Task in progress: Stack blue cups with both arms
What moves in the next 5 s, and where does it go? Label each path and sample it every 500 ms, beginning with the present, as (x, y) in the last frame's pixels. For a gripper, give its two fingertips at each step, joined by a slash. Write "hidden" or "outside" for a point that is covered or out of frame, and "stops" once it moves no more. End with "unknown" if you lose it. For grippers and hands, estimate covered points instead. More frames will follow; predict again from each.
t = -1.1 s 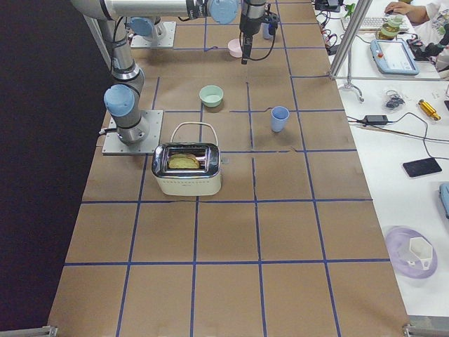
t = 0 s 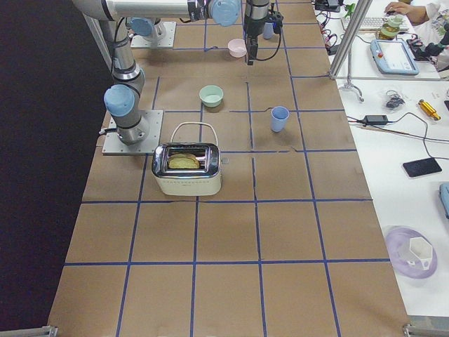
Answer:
blue cup: (279, 119) (279, 119) (279, 119) (279, 119) (279, 119) (278, 119) (277, 113) (275, 97) (271, 88) (266, 83) (266, 80)
right gripper: (250, 65)/(250, 60) (262, 86)/(262, 80) (268, 101)/(268, 95) (274, 116)/(274, 109) (279, 130)/(279, 123) (278, 129)/(278, 123) (278, 120)/(277, 116) (278, 103)/(277, 98) (274, 94)/(274, 89) (269, 88)/(269, 83) (269, 86)/(269, 81)

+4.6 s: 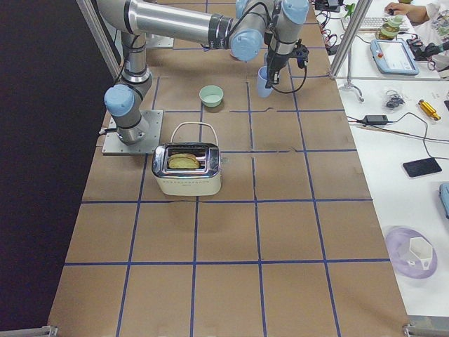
blue cup: (265, 82) (266, 80) (267, 77) (269, 65) (271, 52) (273, 43) (273, 48) (272, 54) (272, 58) stops
right gripper: (268, 88)/(268, 83) (269, 86)/(269, 81) (269, 84)/(269, 79) (270, 71)/(270, 66) (271, 56)/(271, 52) (272, 45)/(272, 41) (272, 51)/(272, 47) (272, 56)/(272, 52) (273, 56)/(273, 51) (274, 52)/(274, 47) (261, 57)/(261, 52)

